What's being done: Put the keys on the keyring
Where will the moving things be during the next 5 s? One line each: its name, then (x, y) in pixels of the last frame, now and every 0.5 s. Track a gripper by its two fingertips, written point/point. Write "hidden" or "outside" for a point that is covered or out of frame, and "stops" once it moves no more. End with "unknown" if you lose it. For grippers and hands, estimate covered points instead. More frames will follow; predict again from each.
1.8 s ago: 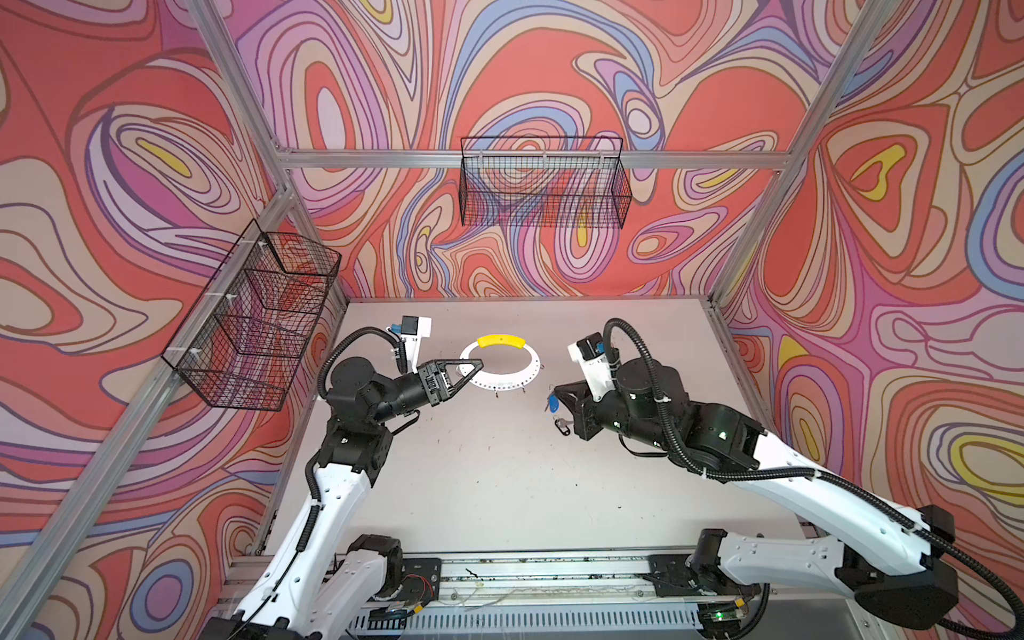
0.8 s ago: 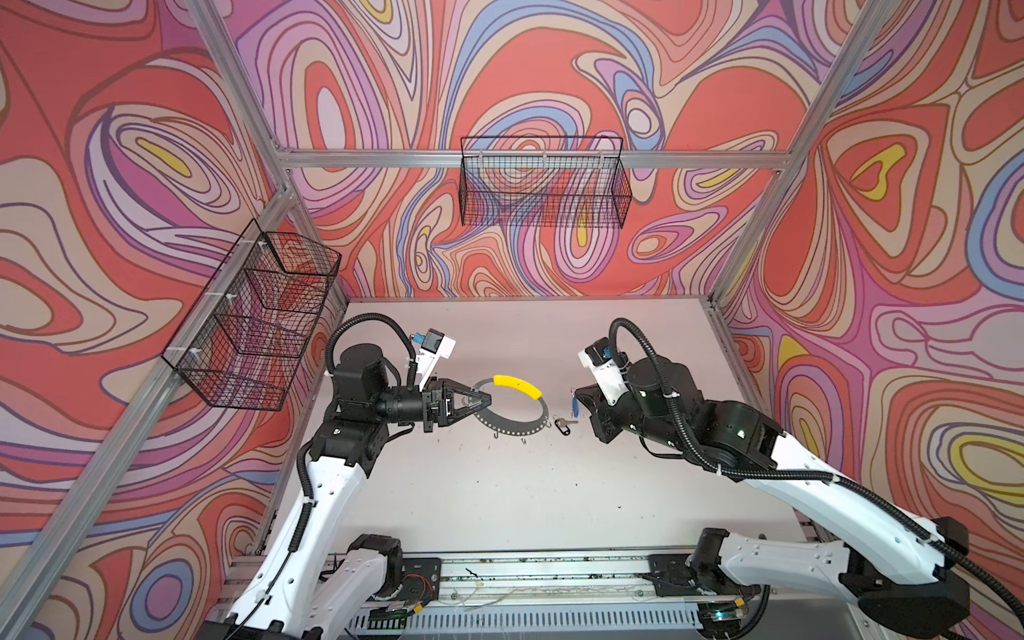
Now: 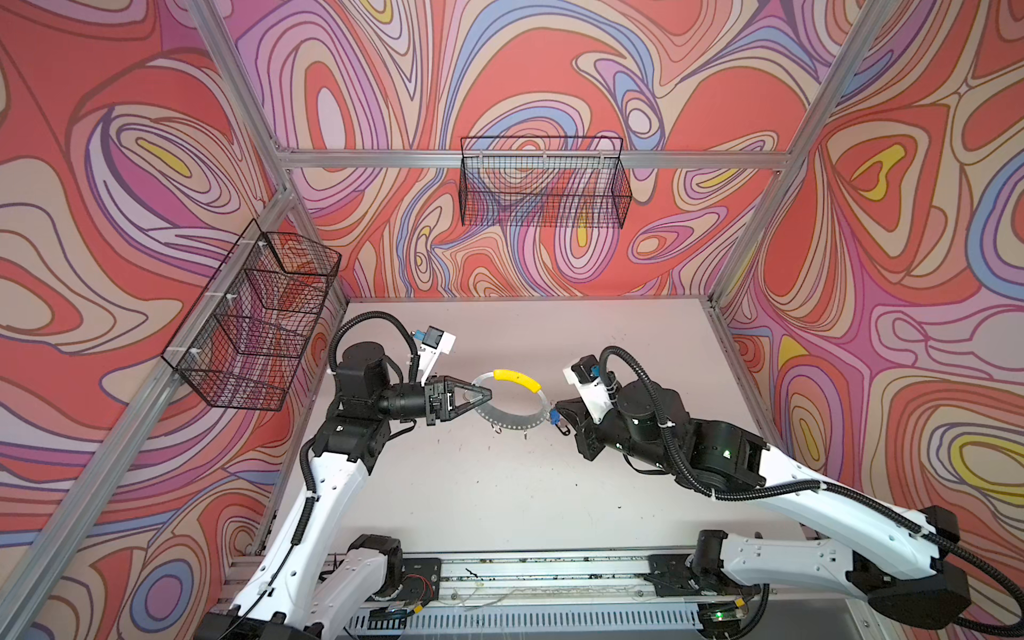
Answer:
large metal keyring with yellow handle: (510, 398) (509, 390) (498, 374) stops
key with blue tag: (555, 416) (555, 418) (546, 418) (530, 418) (533, 411) (527, 407) (524, 406) stops
robot's left gripper: (490, 395)/(490, 396) (489, 388)/(489, 388) (477, 376)/(477, 376) stops
robot's right gripper: (557, 407)/(557, 407) (556, 409)/(556, 409) (547, 410)/(547, 410) (534, 409)/(534, 409) (536, 404)/(536, 404) (529, 401)/(529, 401) stops

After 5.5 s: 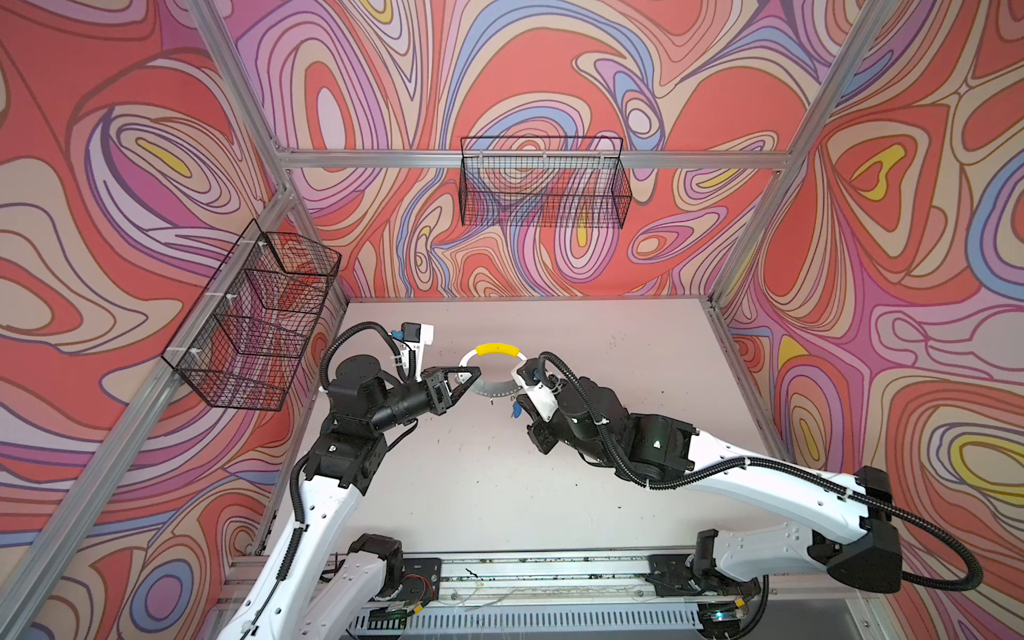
large metal keyring with yellow handle: (494, 370) (494, 370) (496, 371) (494, 370) (484, 366) (481, 363) (478, 364) (475, 368) stops
key with blue tag: (517, 406) (514, 408) (504, 416) (510, 416) (533, 401) (525, 402) (535, 424) (558, 452) stops
robot's right gripper: (518, 400)/(518, 400) (515, 401)/(515, 401) (505, 409)/(505, 409) (515, 411)/(515, 411) (531, 401)/(531, 401) (523, 397)/(523, 397) (543, 407)/(543, 407) (568, 452)/(568, 452) stops

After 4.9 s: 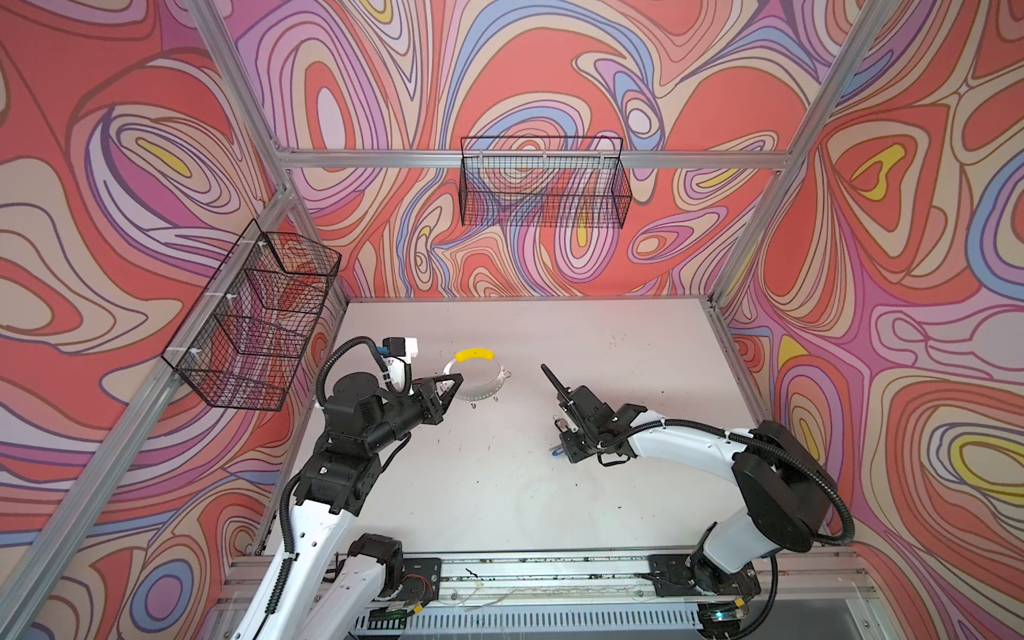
large metal keyring with yellow handle: (474, 374) (476, 368) (484, 354) (494, 340) (503, 333) (512, 330) (516, 351) (512, 361) (506, 363) (501, 364) (491, 355)
robot's left gripper: (460, 377)/(461, 377) (460, 376)/(461, 376) (470, 357)/(470, 357) (479, 347)/(480, 347) (481, 353)/(489, 354) (458, 359)/(477, 369) (463, 344)/(480, 353) (477, 363)/(486, 367) (491, 372)/(491, 372) (488, 376)/(489, 376) (480, 365)/(480, 365)
robot's right gripper: (571, 445)/(571, 445) (555, 434)/(573, 426) (515, 364)/(531, 354) (506, 361)/(508, 360) (522, 349)/(522, 349) (534, 334)/(534, 334) (539, 369)/(539, 369) (537, 371)/(537, 371) (531, 377)/(531, 377) (528, 377)/(530, 371) (546, 364)/(556, 353)

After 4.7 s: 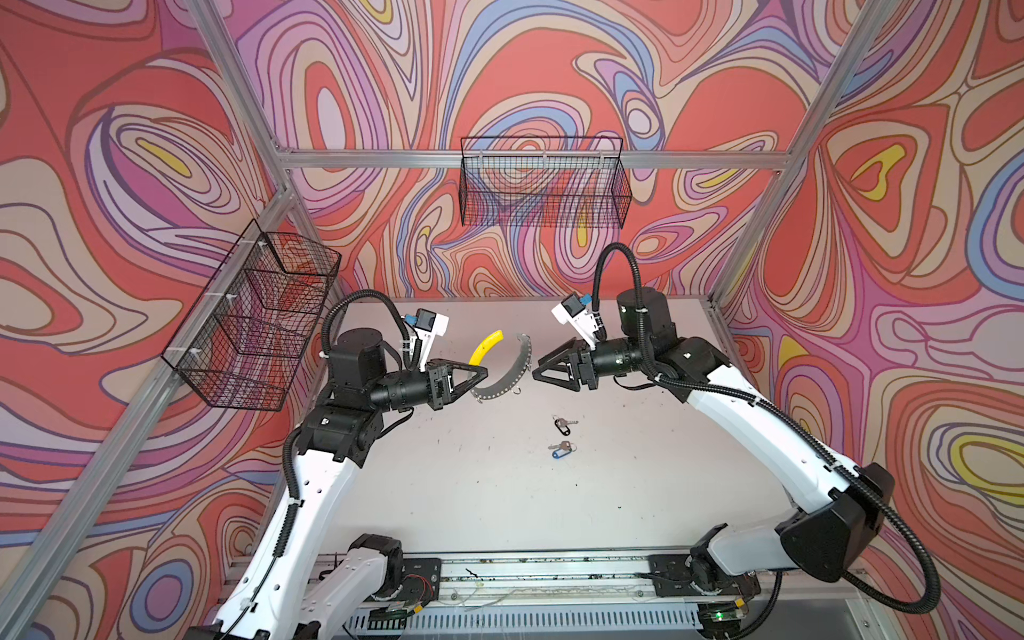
large metal keyring with yellow handle: (499, 365) (492, 354) (495, 350) (500, 350) (501, 348) (504, 344) (514, 323) (507, 336) (499, 352) stops
robot's left gripper: (485, 372)/(486, 373) (483, 364)/(483, 364) (486, 360)/(486, 360) (490, 359)/(490, 359) (491, 359)/(492, 359) (491, 357)/(492, 357) (462, 349)/(483, 345) (467, 342)/(485, 332) (462, 357)/(480, 347) (482, 352)/(482, 352) (476, 339)/(476, 339)
robot's right gripper: (534, 375)/(539, 365) (544, 364)/(553, 354) (528, 360)/(534, 350) (520, 356)/(523, 349) (520, 350)/(521, 347) (522, 346)/(522, 346) (533, 326)/(533, 326) (499, 372)/(499, 372) (502, 370)/(502, 370) (502, 374)/(503, 373) (518, 341)/(547, 317)

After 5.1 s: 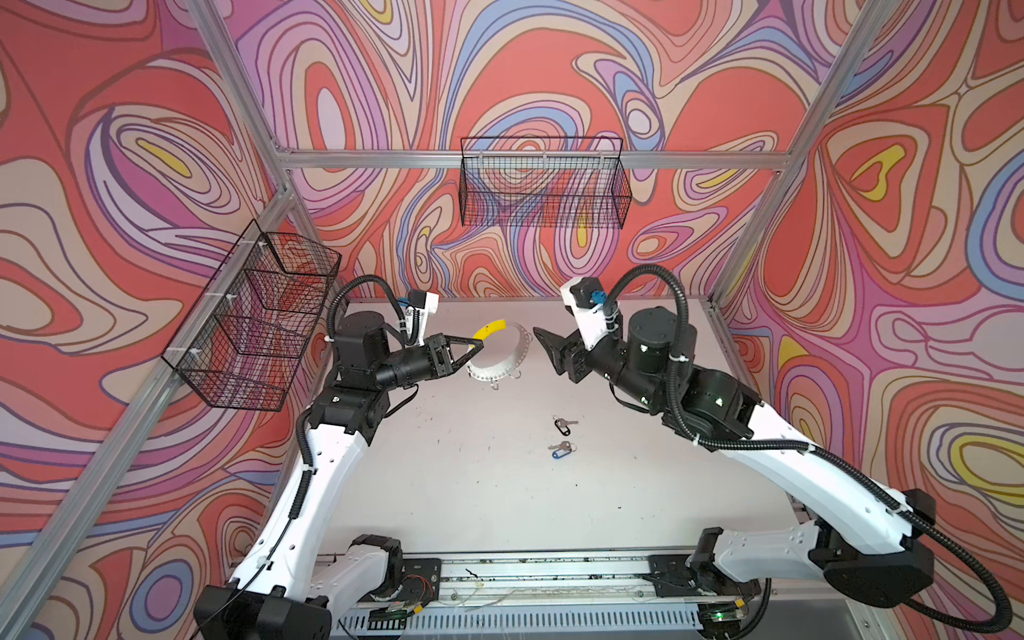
large metal keyring with yellow handle: (496, 349) (500, 360) (503, 372) (505, 377) (504, 377) (504, 380) (504, 379) (504, 379) (503, 373) (506, 358) (509, 342)
key with blue tag: (562, 450) (562, 450) (562, 450) (562, 450) (562, 450) (562, 450) (562, 450) (562, 449) (558, 443) (537, 426) (517, 408)
robot's left gripper: (480, 344)/(481, 344) (487, 368)/(487, 368) (488, 375)/(488, 375) (487, 369)/(487, 369) (486, 370)/(487, 370) (487, 374)/(487, 374) (486, 374)/(487, 374) (486, 373)/(486, 373) (482, 369)/(482, 369) (495, 349)/(495, 349) (495, 340)/(495, 340)
robot's right gripper: (533, 332)/(562, 309) (541, 369)/(558, 355) (572, 394)/(590, 389) (570, 437)/(582, 432) (570, 443)/(580, 439) (574, 447)/(579, 446) (572, 450)/(577, 449) (573, 450)/(573, 450) (572, 437)/(572, 437) (528, 400)/(528, 400) (520, 404)/(520, 404)

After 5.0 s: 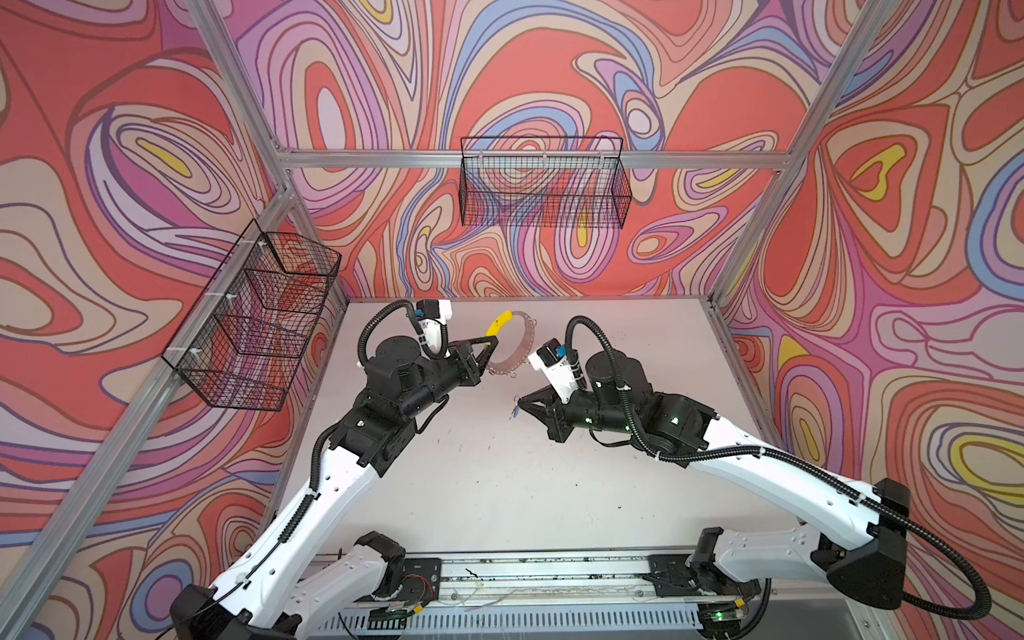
key with blue tag: (517, 408) (514, 403) (512, 398) (511, 395) (510, 393) (511, 391) (513, 390) (514, 391) (510, 397) (510, 396) (514, 387)
robot's right gripper: (520, 404)/(520, 404) (516, 394)/(516, 394) (514, 392)/(514, 392) (512, 390)/(512, 390) (512, 387)/(512, 387) (513, 384)/(513, 384) (515, 382)/(515, 382) (515, 386)/(515, 386) (510, 392)/(510, 392) (511, 386)/(511, 386) (513, 382)/(513, 382)

